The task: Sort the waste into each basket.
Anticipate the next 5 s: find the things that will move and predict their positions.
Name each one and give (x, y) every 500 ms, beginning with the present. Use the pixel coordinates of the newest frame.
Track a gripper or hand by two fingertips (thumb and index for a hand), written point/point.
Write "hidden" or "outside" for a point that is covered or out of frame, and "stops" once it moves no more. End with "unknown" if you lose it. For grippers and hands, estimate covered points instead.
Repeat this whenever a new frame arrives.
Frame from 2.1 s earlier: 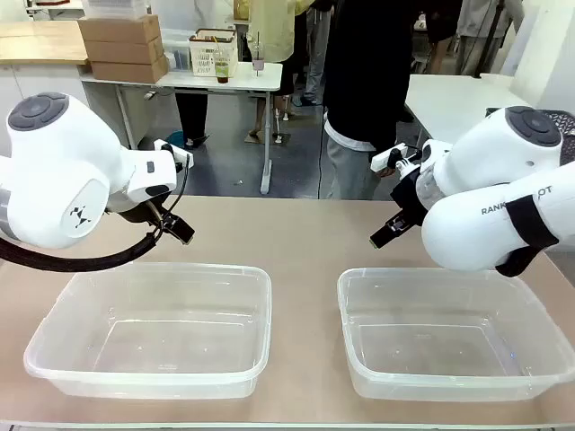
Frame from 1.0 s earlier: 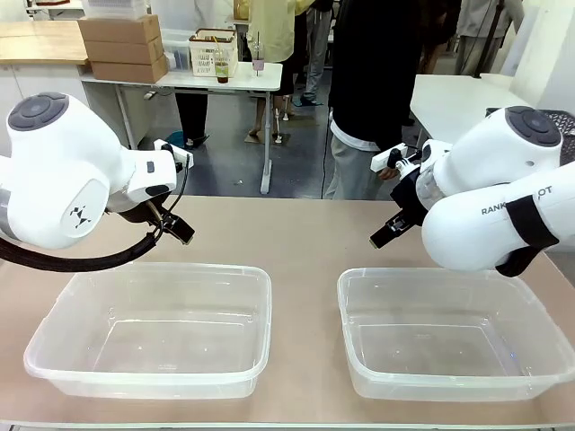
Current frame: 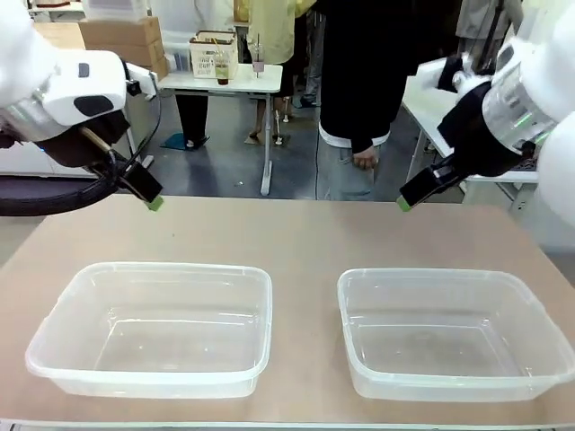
dark gray perforated basket: (534, 140) (521, 151) (499, 181) (476, 211) (467, 223) stops
crushed red can: hidden hidden hidden (417, 220) (417, 220) hidden hidden hidden hidden hidden (431, 211)
hand on the left: outside (313, 182)/(305, 187) (307, 187)/(300, 192) (301, 191)/(295, 196) (327, 187)/(319, 193) outside outside outside outside (445, 228)/(467, 240) outside
hand on the right: (355, 163)/(362, 168) (497, 117)/(510, 115) (497, 133)/(511, 140) (498, 150)/(512, 166) outside (466, 228)/(479, 243) outside outside outside (473, 228)/(483, 233) outside
robot's left gripper: (151, 204)/(112, 180) (101, 173)/(100, 179) (12, 152)/(35, 193) (20, 155)/(41, 189) (6, 198)/(11, 221) outside outside (40, 265)/(0, 268) (65, 269)/(25, 270) (92, 280)/(50, 277) (91, 285)/(46, 282)
robot's right gripper: (448, 180)/(406, 199) (471, 215)/(452, 193) outside outside (537, 223)/(523, 174) (347, 292)/(305, 275) (335, 311)/(283, 295) (286, 314)/(227, 298) (291, 328)/(235, 311) (292, 336)/(240, 324) (297, 327)/(245, 318)

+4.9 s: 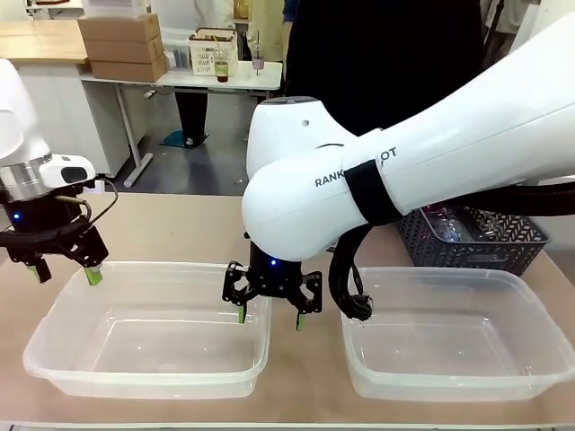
clear plastic tub: (155, 329) (155, 329) (155, 329) (155, 325) (154, 302) (170, 292) (202, 280) (245, 267) (289, 254) (296, 252) (294, 253)
crushed red can: (431, 211) (432, 212) (433, 214) (433, 214) hidden (451, 189) (453, 190) (456, 191) (459, 193) hidden hidden
crushed black and silver can: hidden hidden (461, 207) (457, 210) (447, 203) hidden hidden hidden hidden hidden hidden
hand on the left: outside (453, 215)/(443, 219) (452, 215)/(442, 227) (451, 217)/(440, 226) (453, 207)/(437, 218) (454, 217)/(439, 228) (448, 211)/(434, 222) (436, 195)/(425, 206) (425, 178)/(415, 190) (418, 168)/(409, 180) (412, 158)/(404, 171)
hand on the right: outside outside outside outside (447, 186)/(470, 203) (458, 187)/(486, 198) (464, 185)/(489, 198) (465, 181)/(483, 200) (467, 178)/(477, 202) outside outside
robot's left gripper: (92, 283)/(48, 280) (92, 291)/(51, 288) (90, 304)/(72, 302) (84, 301)/(82, 300) (76, 279)/(74, 279) (99, 263)/(96, 263) (109, 261)/(106, 262) (206, 229)/(203, 229) (217, 223)/(215, 224) (205, 225)/(203, 226) (207, 228)/(205, 229)
robot's right gripper: (297, 329)/(244, 319) (273, 331)/(263, 330) (268, 329)/(262, 329) (269, 329)/(266, 328) (279, 298)/(276, 297) (318, 268)/(315, 268) (321, 269)/(318, 269) (398, 258)/(395, 257) (399, 258)/(396, 257) (387, 254)/(384, 253) (390, 256)/(388, 255)

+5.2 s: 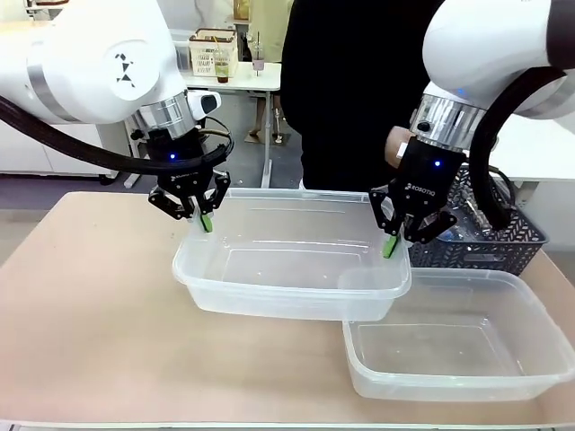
clear plastic tub: (293, 253) (293, 253) (293, 253) (293, 253) (293, 253) (293, 253) (293, 253) (293, 253) (291, 228) (290, 203) (288, 185)
crushed red can: hidden (313, 169) (297, 254) (291, 256) (297, 257) (300, 256) (288, 254) (274, 252) (271, 229) (268, 206) (264, 189)
crushed black and silver can: hidden hidden hidden (322, 151) (261, 244) (228, 263) (229, 264) (228, 264) (229, 242) (229, 219) (230, 202)
crushed red can: hidden hidden hidden hidden hidden hidden (351, 170) (327, 262) (322, 240) (317, 217) (313, 201)
hand on the left: (410, 154)/(402, 168) (326, 132)/(311, 165) (361, 121)/(357, 143) (327, 135)/(306, 172) (317, 193)/(285, 210) (349, 143)/(346, 161) (352, 140)/(350, 161) (323, 177)/(294, 189) (286, 161)/(277, 185) (248, 144)/(261, 181) (220, 135)/(248, 180)
hand on the right: outside outside outside outside outside (414, 164)/(421, 183) (371, 119)/(377, 150) outside outside outside (350, 134)/(333, 181)
robot's left gripper: (207, 228)/(205, 229) (207, 228)/(205, 229) (207, 228)/(205, 229) (207, 228)/(205, 229) (207, 228)/(205, 229) (207, 228)/(205, 229) (207, 228)/(205, 229) (207, 228)/(205, 229) (207, 228)/(205, 229) (209, 213)/(207, 213) (217, 173)/(215, 173)
robot's right gripper: (390, 256)/(388, 255) (390, 256)/(388, 255) (390, 256)/(388, 255) (390, 256)/(388, 255) (390, 256)/(388, 255) (390, 256)/(388, 255) (390, 256)/(388, 255) (390, 256)/(388, 255) (390, 256)/(388, 255) (390, 238)/(388, 237) (367, 185)/(365, 184)

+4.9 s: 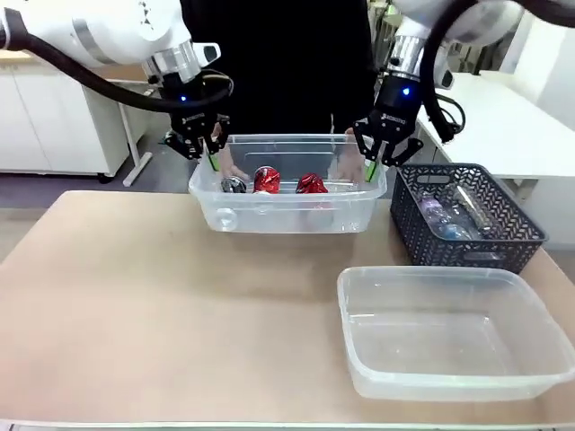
clear plastic tub: (288, 183) (287, 191) (287, 187) (287, 181) (287, 186) (286, 190) (281, 190) (277, 190) (231, 175) (103, 190) (85, 217)
crushed red can: (265, 188) (262, 196) (261, 191) (261, 187) (263, 192) (262, 195) (259, 195) (256, 195) (232, 185) (135, 178) (118, 205)
crushed black and silver can: (230, 201) (229, 207) (228, 203) (227, 198) (231, 203) (232, 206) (228, 206) (225, 207) hidden (137, 169) (116, 191)
crushed red can: (314, 199) (311, 208) (312, 204) (312, 198) (310, 203) (308, 206) (304, 206) (300, 206) (246, 194) (108, 189) (87, 220)
hand on the left: (218, 131)/(248, 178) (225, 151)/(248, 187) (222, 139)/(246, 183) (229, 136)/(243, 178) (230, 140)/(244, 182) (226, 142)/(244, 185) (217, 142)/(240, 186) (208, 142)/(236, 186) (164, 134)/(158, 173) (88, 164)/(97, 173) (57, 177)/(45, 191)
hand on the right: (350, 131)/(335, 179) (346, 145)/(327, 189) (347, 139)/(330, 184) (346, 134)/(328, 181) (343, 141)/(326, 184) (339, 145)/(324, 187) (334, 144)/(321, 186) (330, 144)/(317, 186) (318, 141)/(314, 190) (297, 147)/(305, 172) (348, 189)/(354, 199)
robot's left gripper: (217, 171)/(215, 171) (215, 175)/(213, 175) (215, 172)/(213, 173) (230, 156)/(194, 164) (213, 137)/(179, 144) (221, 168)/(179, 174) (223, 158)/(181, 164) (227, 157)/(184, 164) (296, 226)/(250, 222) (295, 217)/(249, 213) (293, 220)/(247, 216)
robot's right gripper: (372, 184)/(370, 183) (365, 189)/(363, 189) (366, 186)/(364, 186) (388, 176)/(352, 163) (426, 153)/(395, 137) (432, 179)/(393, 162) (437, 163)/(398, 145) (444, 166)/(405, 146) outside/(535, 180) outside/(528, 184) (573, 207)/(528, 181)

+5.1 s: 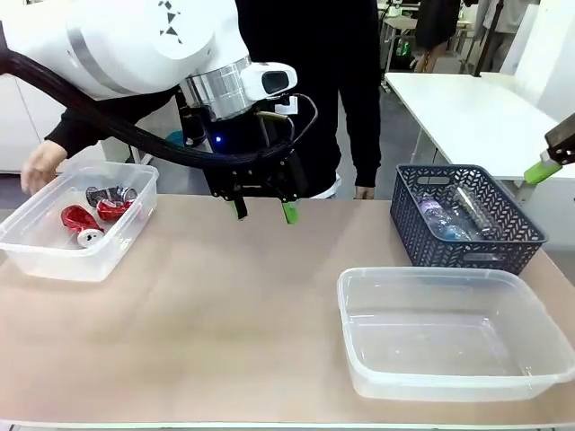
hand on the left: (50, 180)/(34, 194) outside (330, 163)/(319, 171) (496, 240)/(483, 243) (484, 232)/(466, 237) (472, 224)/(449, 231) (461, 217)/(436, 226) (450, 212)/(439, 229) (445, 208)/(442, 229) (448, 206)/(447, 226) (449, 204)/(450, 223)
hand on the right: (358, 198)/(364, 205) outside (405, 134)/(416, 144) (464, 198)/(488, 215) (461, 193)/(488, 215) (458, 189)/(488, 215) (455, 185)/(486, 213) (449, 180)/(479, 206) (445, 179)/(476, 204) (446, 184)/(480, 209) (447, 190)/(483, 213)
robot's left gripper: (293, 221)/(247, 216) (396, 295)/(336, 291) (414, 296)/(353, 292) (367, 338)/(310, 334) (362, 336)/(307, 334) (368, 310)/(317, 311) (373, 319)/(322, 320) (356, 330)/(339, 330) (347, 330)/(347, 330) (346, 328)/(344, 328) (340, 322)/(337, 322)
robot's right gripper: (573, 207)/(528, 181) outside outside outside outside outside/(571, 352) outside/(553, 355) (565, 360)/(555, 360) (540, 336)/(535, 336) (542, 337)/(539, 336) (548, 341)/(545, 341)

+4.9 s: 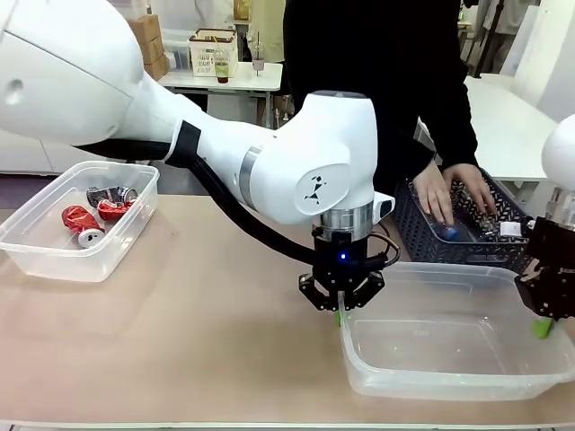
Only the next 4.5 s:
clear plastic tub: (454, 332) (441, 327) (429, 323) (378, 296) (300, 254) (303, 258) stops
clear bottle with black neck ring: (477, 221) (477, 221) (477, 221) (472, 219) (464, 215) (465, 217) (458, 213) (288, 133) (295, 172) (302, 237)
clear bottle with purple label: (443, 220) (443, 220) (443, 220) (445, 220) (449, 220) (462, 223) (458, 209) (442, 193) (438, 201) (431, 187)
hand on the left: (450, 205)/(451, 224) (446, 201)/(444, 219) (442, 198)/(438, 215) (442, 191)/(435, 206) (446, 181)/(435, 194) (441, 208)/(432, 218) (412, 162)/(402, 175) (345, 118)/(324, 143) (307, 167)/(282, 181) (321, 187)/(303, 194)
hand on the right: (447, 189)/(483, 213) (447, 195)/(482, 212) (448, 201)/(481, 211) (450, 201)/(482, 210) (454, 197)/(485, 209) (455, 204)/(485, 220) (445, 196)/(475, 212) (444, 184)/(455, 196) (442, 199)/(454, 206) (436, 182)/(450, 186)
robot's left gripper: (344, 324)/(341, 324) (305, 306)/(302, 306) (306, 313)/(304, 313) (253, 274)/(250, 274) (200, 260)/(198, 261) stops
robot's right gripper: (545, 338)/(542, 337) (539, 342)/(536, 342) (539, 337)/(536, 337) (468, 284)/(465, 285) (392, 247)/(390, 247) stops

